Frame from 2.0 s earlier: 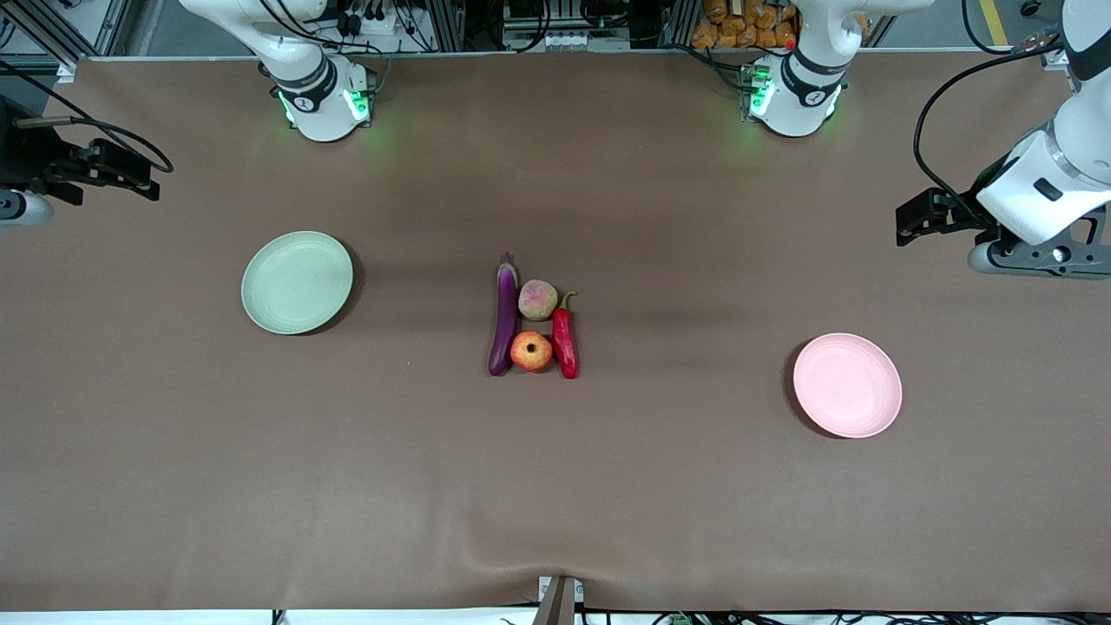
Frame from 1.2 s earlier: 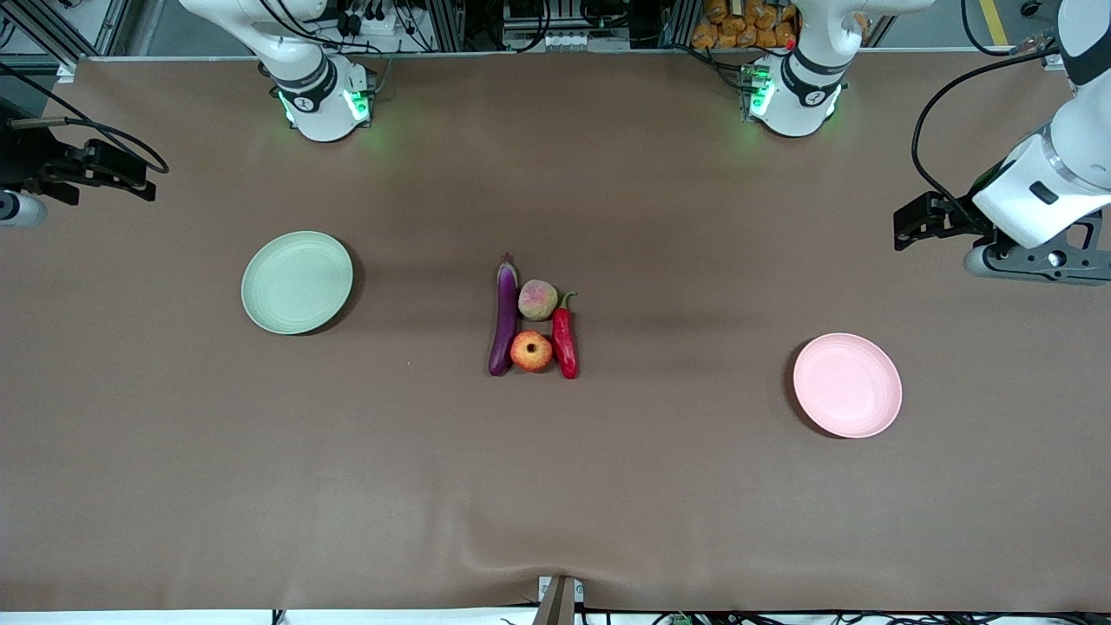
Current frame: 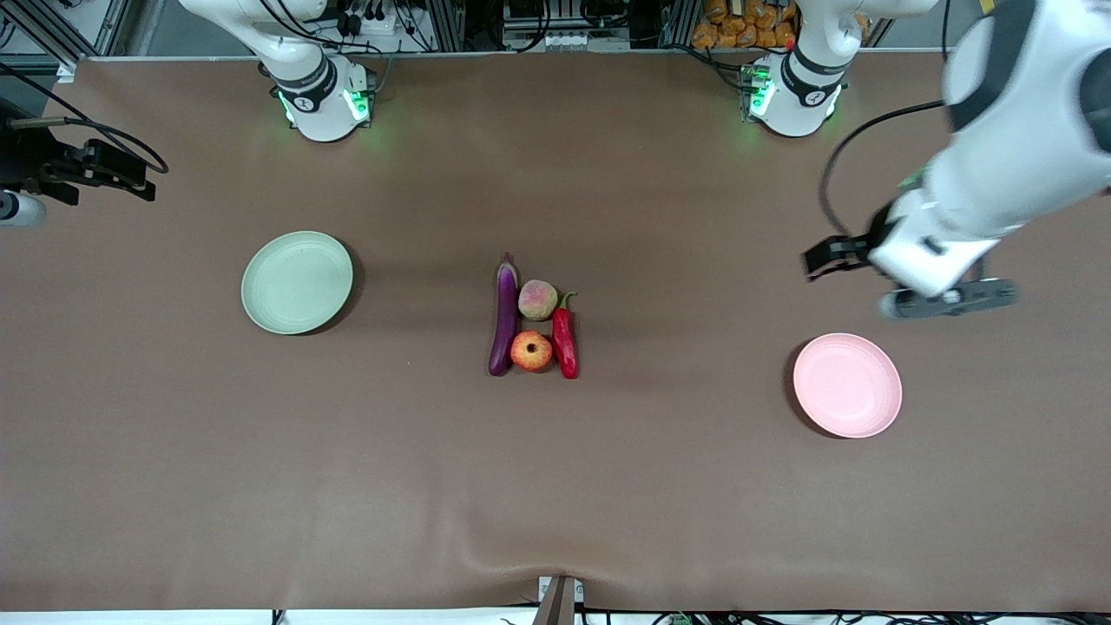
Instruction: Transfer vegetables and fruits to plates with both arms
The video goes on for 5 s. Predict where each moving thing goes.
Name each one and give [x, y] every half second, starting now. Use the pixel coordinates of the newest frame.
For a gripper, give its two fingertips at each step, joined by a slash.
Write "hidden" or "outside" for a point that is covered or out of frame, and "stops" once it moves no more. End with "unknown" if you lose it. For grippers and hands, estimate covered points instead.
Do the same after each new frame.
red chili pepper: [564, 339] [564, 339] [564, 339] [564, 339] [564, 339] [564, 339] [576, 339] [602, 341] [628, 343] [713, 363] [814, 372]
robot's left gripper: [813, 276]/[878, 268] [684, 296]/[743, 283] [588, 339]/[634, 314] [545, 365]/[585, 340] [538, 370]/[576, 349] [543, 371]/[581, 350] [550, 369]/[576, 354] [559, 368]/[571, 361] [600, 366]/[614, 359] [717, 401]/[732, 394] [820, 400]/[836, 396]
robot's right gripper: [80, 198]/[150, 194] [80, 198]/[150, 194] [74, 197]/[143, 194] [74, 197]/[144, 194] [74, 197]/[144, 194] [78, 200]/[147, 197] [84, 206]/[152, 203] [125, 239]/[188, 235] [245, 276]/[299, 285] [382, 329]/[424, 355] [470, 349]/[505, 379]

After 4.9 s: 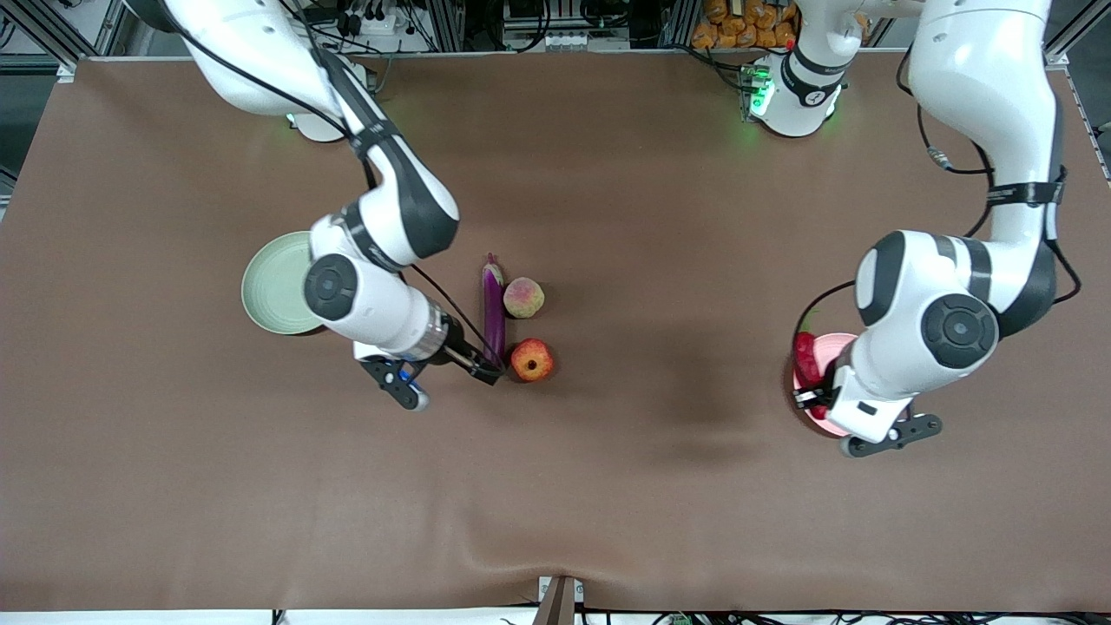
purple eggplant: [493, 318] [493, 318] hidden [493, 318] [493, 318] [493, 318] [493, 318] [493, 318] [494, 319] [494, 330] [541, 351]
red chili pepper: [809, 371] [833, 375] stops
red pomegranate: [533, 359] [533, 359] [534, 364] [511, 369] [429, 360] [324, 342] [300, 292] stops
robot's left gripper: [805, 403]/[821, 398] [830, 409]/[845, 405] [853, 403]/[866, 398] [836, 410]/[867, 399] [774, 398]/[823, 387] [621, 339]/[672, 333] [515, 306]/[561, 302] [476, 324]/[520, 323] [477, 328]/[511, 326] [478, 340]/[496, 338] [529, 372]/[549, 365]
robot's right gripper: [460, 344]/[496, 374] [507, 354]/[540, 382] [524, 343]/[558, 367] [510, 352]/[540, 373] [416, 353]/[450, 377] [307, 327]/[342, 337] [280, 279]/[313, 283] [259, 272]/[298, 277] [287, 289]/[329, 297] [325, 289]/[367, 307] [399, 281]/[440, 302]

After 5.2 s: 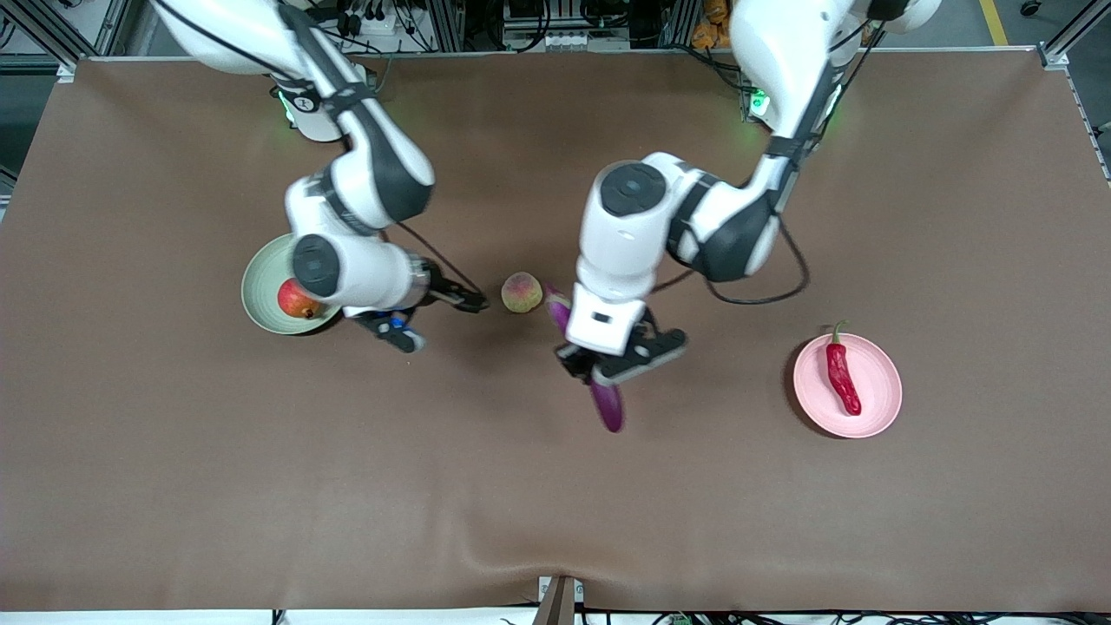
purple eggplant: [587, 361] [735, 374] [825, 385] [866, 396] [874, 387] [877, 382] [881, 379] [890, 377] stops
pink-green peach: [523, 293] [523, 293] hidden hidden [269, 278] [265, 265] [268, 255] [290, 254] [300, 252] stops
robot's left gripper: [582, 379]/[602, 370] [741, 408]/[761, 398] [834, 418]/[855, 414] [860, 411]/[881, 409] [877, 399]/[897, 398] [867, 395]/[888, 394] [852, 393]/[901, 390] [856, 398]/[908, 395] [848, 395]/[902, 394] [857, 385]/[915, 384] [867, 327]/[933, 324]
robot's right gripper: [438, 276]/[478, 298] [498, 276]/[536, 297] [511, 277]/[548, 298] [473, 287]/[503, 306] [315, 282]/[352, 294] [235, 244]/[269, 249] [257, 244]/[289, 249] [248, 250]/[288, 255] [197, 281]/[244, 282] [128, 277]/[183, 272] [62, 182]/[133, 175]

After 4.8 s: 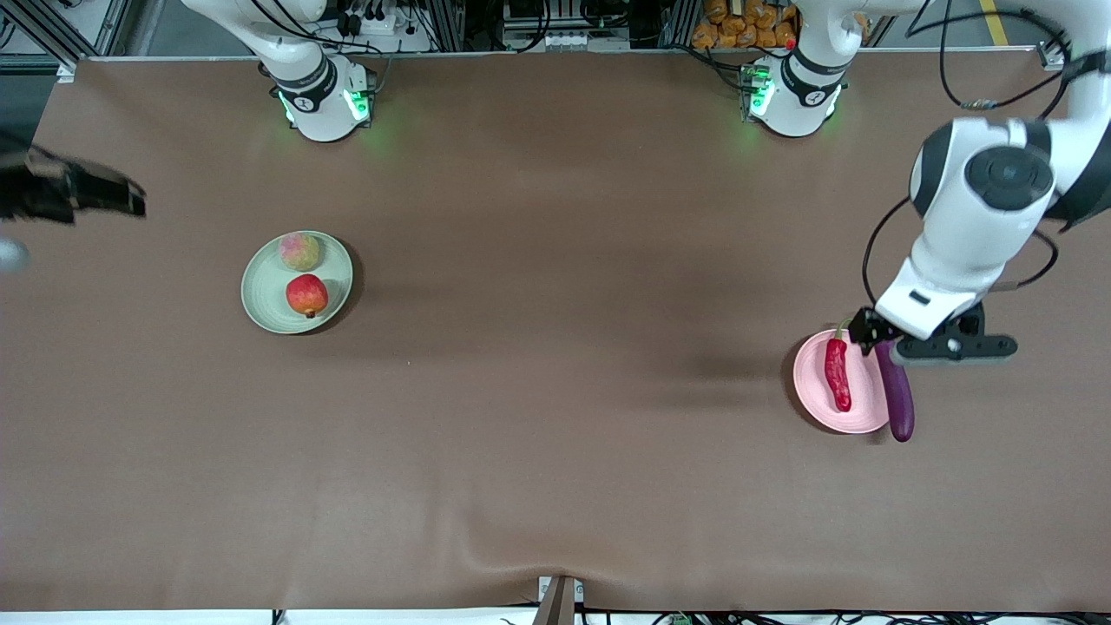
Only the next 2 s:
robot's left gripper: [865, 353]/[930, 351] [881, 266]/[950, 261] [917, 214]/[993, 212] stops
robot's right gripper: [76, 215]/[141, 208] [87, 179]/[155, 172] [53, 180]/[123, 168] [57, 185]/[127, 174] [57, 185]/[127, 177]

